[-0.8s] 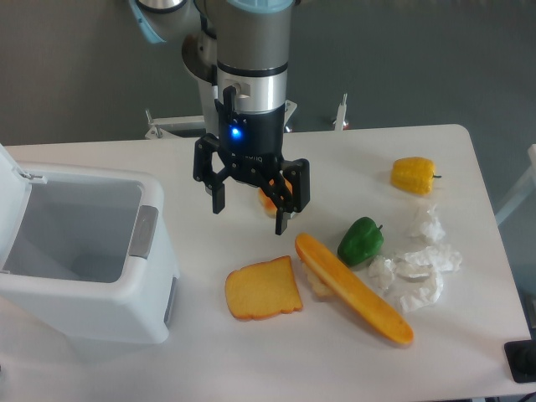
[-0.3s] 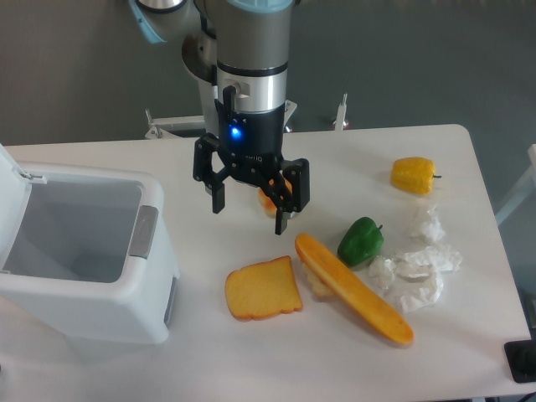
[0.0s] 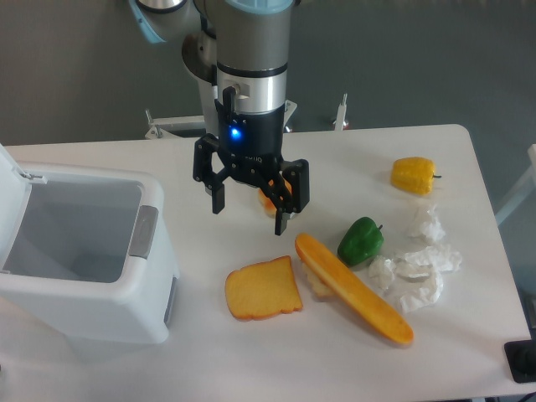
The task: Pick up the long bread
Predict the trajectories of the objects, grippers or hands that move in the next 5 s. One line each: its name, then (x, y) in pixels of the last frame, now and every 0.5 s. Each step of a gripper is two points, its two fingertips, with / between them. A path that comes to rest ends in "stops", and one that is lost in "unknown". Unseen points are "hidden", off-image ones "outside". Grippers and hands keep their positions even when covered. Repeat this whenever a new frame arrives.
gripper: (277, 229)/(220, 210) (279, 233)/(222, 214) (278, 238)/(223, 219) (297, 232)/(243, 217) (303, 229)/(252, 215) (311, 225)/(261, 218) (318, 232)/(270, 226) (318, 236)/(272, 230) (313, 238)/(267, 236) (317, 238)/(272, 240) (325, 243)/(281, 245)

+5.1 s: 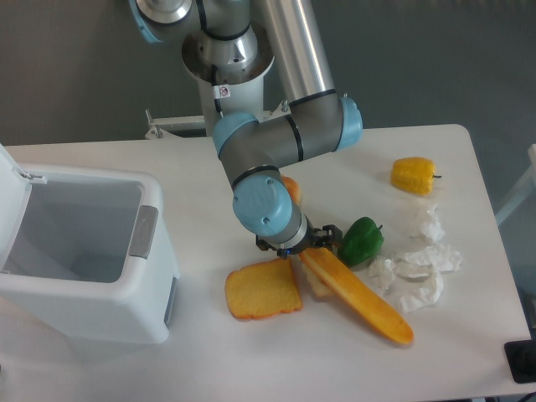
long orange baguette: (353, 289) (353, 289) (354, 292) (345, 303) (334, 319) (329, 319) (301, 301) (273, 273) (255, 252) (253, 244) (254, 241)
gripper: (327, 244)/(283, 246) (337, 247)/(294, 249) (328, 250)/(297, 251) (304, 254)/(304, 254) (304, 264)/(304, 264) (314, 252)/(314, 252) (300, 228)/(300, 228) (279, 198)/(279, 198) (274, 180)/(274, 180) (269, 175)/(269, 175) (272, 167)/(272, 167)

